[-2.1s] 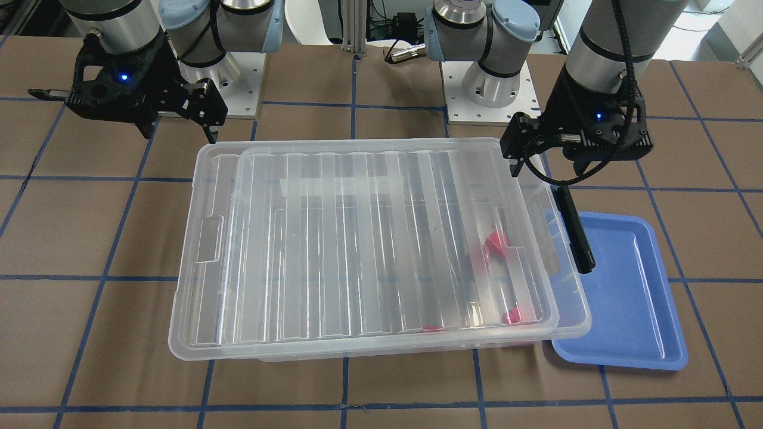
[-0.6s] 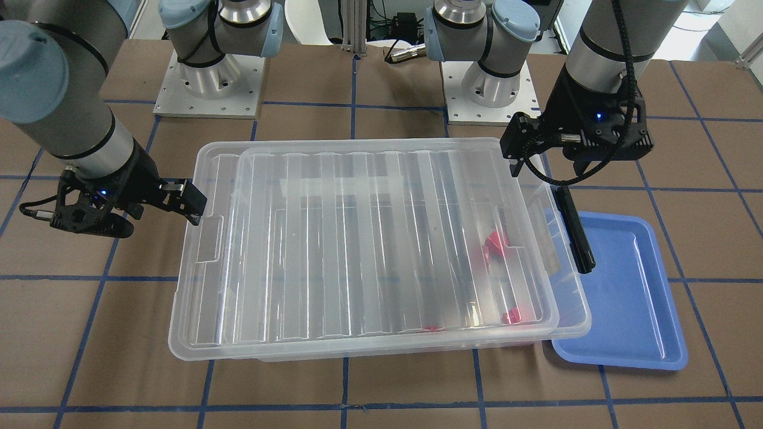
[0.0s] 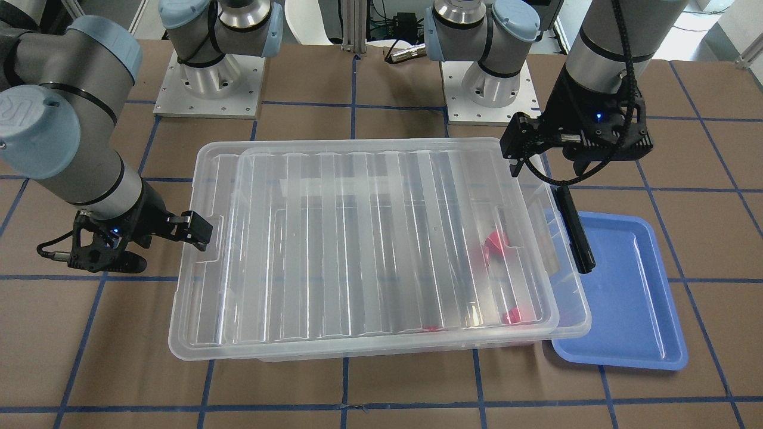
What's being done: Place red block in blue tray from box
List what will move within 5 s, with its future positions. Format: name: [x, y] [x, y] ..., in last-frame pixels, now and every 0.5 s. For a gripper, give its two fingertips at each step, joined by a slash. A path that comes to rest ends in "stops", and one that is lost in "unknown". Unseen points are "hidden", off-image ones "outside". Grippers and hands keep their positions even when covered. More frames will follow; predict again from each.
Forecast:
clear plastic box lid: [360, 244] [359, 244] [353, 245] [337, 245] [324, 245] [312, 246] [300, 246] [289, 246] [279, 246] [272, 245] [265, 245]
robot's left gripper: [574, 172]/[516, 173] [574, 172]/[515, 173] [574, 171]/[516, 173] [574, 172]/[515, 173] [573, 172]/[515, 173] [573, 172]/[515, 173] [574, 171]/[516, 173] [574, 171]/[515, 173] [573, 172]/[515, 173] [559, 174]/[503, 174] [558, 177]/[502, 176]
robot's right gripper: [202, 245]/[151, 241] [201, 249]/[150, 246] [190, 255]/[138, 252] [175, 258]/[124, 254] [163, 259]/[109, 255] [145, 257]/[91, 253] [136, 255]/[79, 252] [119, 255]/[62, 252] [114, 256]/[56, 254] [103, 255]/[45, 253] [98, 252]/[39, 251]

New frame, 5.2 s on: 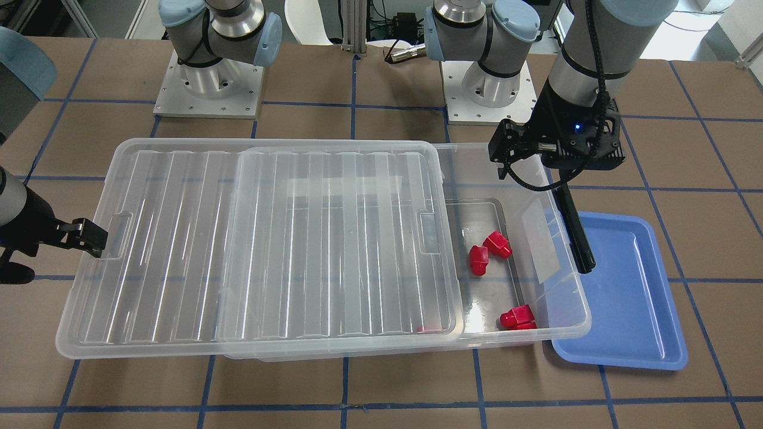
robot's left gripper: [559, 177]/[503, 176] [553, 182]/[498, 176] [538, 207]/[489, 200] [524, 221]/[480, 216] [514, 228]/[471, 225] [505, 237]/[462, 233] [505, 250]/[463, 245] [504, 256]/[462, 252] [503, 258]/[463, 254] [495, 256]/[456, 253] [491, 258]/[458, 256]
robot's right gripper: [97, 252]/[37, 250] [94, 241]/[32, 239] [96, 190]/[32, 187] [117, 133]/[54, 127] [161, 121]/[100, 115] [168, 121]/[108, 115] stops

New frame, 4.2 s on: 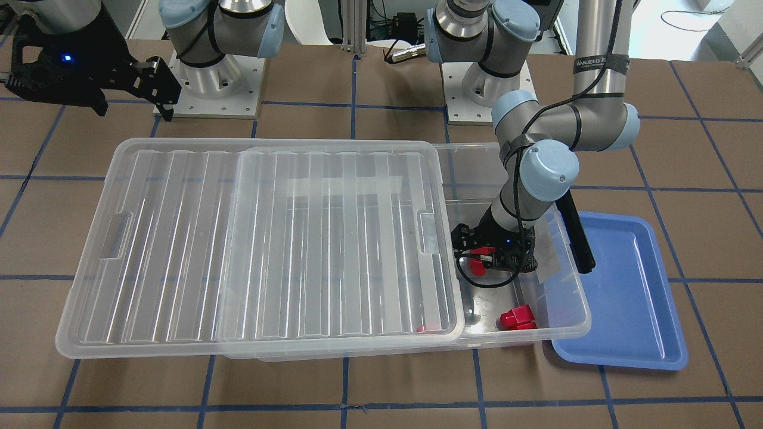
red block: [479, 260] [479, 262] [478, 264] [489, 257] [510, 242] [555, 239] [606, 239] [621, 253] [610, 277] [604, 286] [601, 285]
robot's left gripper: [498, 258]/[458, 255] [494, 256]/[456, 253] [485, 260]/[463, 258] [492, 262]/[476, 261] [515, 241]/[497, 240] [556, 227]/[537, 227] [610, 228]/[591, 228] [632, 251]/[617, 249] [610, 279]/[596, 277] [621, 281]/[593, 277] [647, 255]/[602, 247]
robot's right gripper: [168, 117]/[107, 112] [167, 116]/[105, 110] [167, 116]/[106, 111] [168, 117]/[107, 112] [169, 117]/[107, 112] [167, 120]/[106, 114] [155, 129]/[95, 122] [123, 155]/[65, 146] [94, 179]/[38, 172] [77, 202]/[17, 201] [69, 221]/[11, 222]

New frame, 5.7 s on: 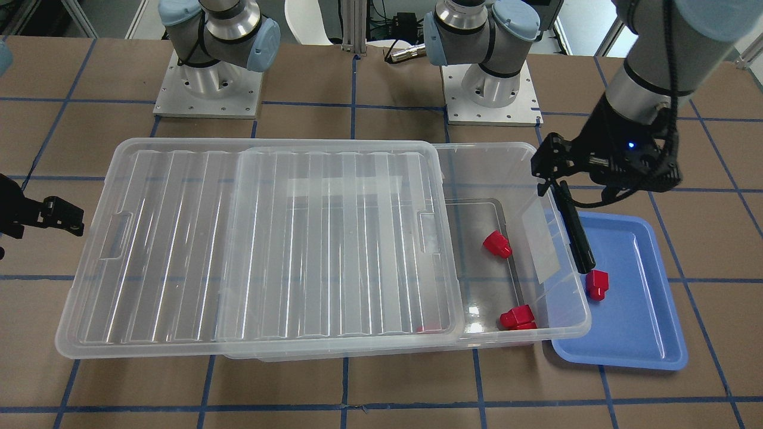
clear plastic box lid: [262, 244] [262, 244] [268, 244] [284, 244] [300, 245] [316, 245] [332, 245] [348, 244] [356, 244] [363, 244] [366, 244]
robot's left gripper: [602, 201]/[543, 194] [559, 183]/[501, 181] [572, 177]/[513, 176] [573, 173]/[514, 172] stops
robot's right gripper: [79, 230]/[23, 232] [88, 231]/[32, 234] [93, 233]/[38, 235] [109, 235]/[54, 238] [125, 237]/[70, 239] [145, 240]/[91, 241] [155, 243]/[103, 242] [172, 244]/[120, 242] [182, 245]/[131, 242] stops

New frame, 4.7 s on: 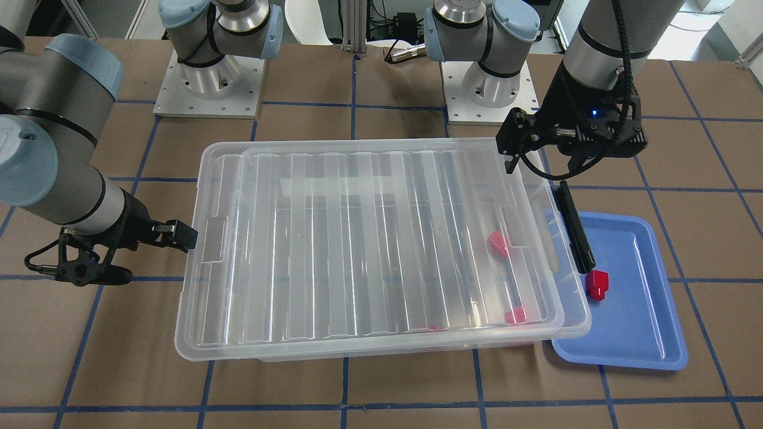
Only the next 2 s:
robot's right gripper: [189, 248]/[138, 244] [179, 238]/[125, 234] [190, 177]/[132, 171] [212, 132]/[152, 125] [202, 127]/[143, 119]

